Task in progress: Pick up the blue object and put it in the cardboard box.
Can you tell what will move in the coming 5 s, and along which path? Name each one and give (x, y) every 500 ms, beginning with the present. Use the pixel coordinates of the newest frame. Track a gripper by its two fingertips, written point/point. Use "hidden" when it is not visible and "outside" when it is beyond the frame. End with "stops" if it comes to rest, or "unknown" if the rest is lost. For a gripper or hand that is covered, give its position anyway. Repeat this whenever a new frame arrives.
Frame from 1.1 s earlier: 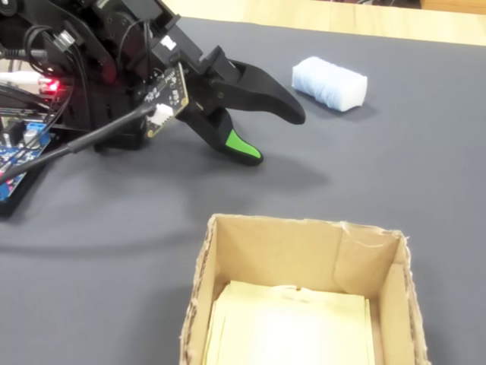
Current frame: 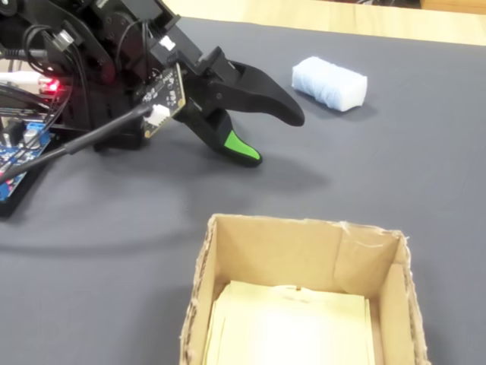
light blue yarn-wrapped foam block: (330, 84) (330, 84) (330, 84) (330, 84) (330, 84) (333, 83) (338, 82) (331, 87) (320, 93) (314, 101) (313, 113)
black robot gripper: (301, 123)/(260, 161) (301, 123)/(260, 161) (301, 123)/(260, 161) (307, 87)/(270, 133) (291, 58)/(264, 111) (315, 59)/(284, 105) (350, 67)/(312, 103) (350, 72)/(312, 107) (342, 76)/(306, 113) (333, 88)/(298, 118) (326, 110)/(289, 121)

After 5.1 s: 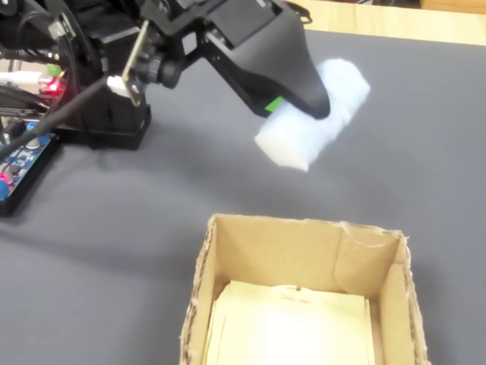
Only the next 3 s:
light blue yarn-wrapped foam block: (313, 115) (302, 237) (329, 359) (331, 363) stops
black robot gripper: (324, 115)/(287, 122) (307, 252)/(296, 247) (333, 215)/(312, 235) (397, 95)/(356, 152) (364, 56)/(327, 111) (328, 90)/(288, 137) (306, 111)/(265, 152)

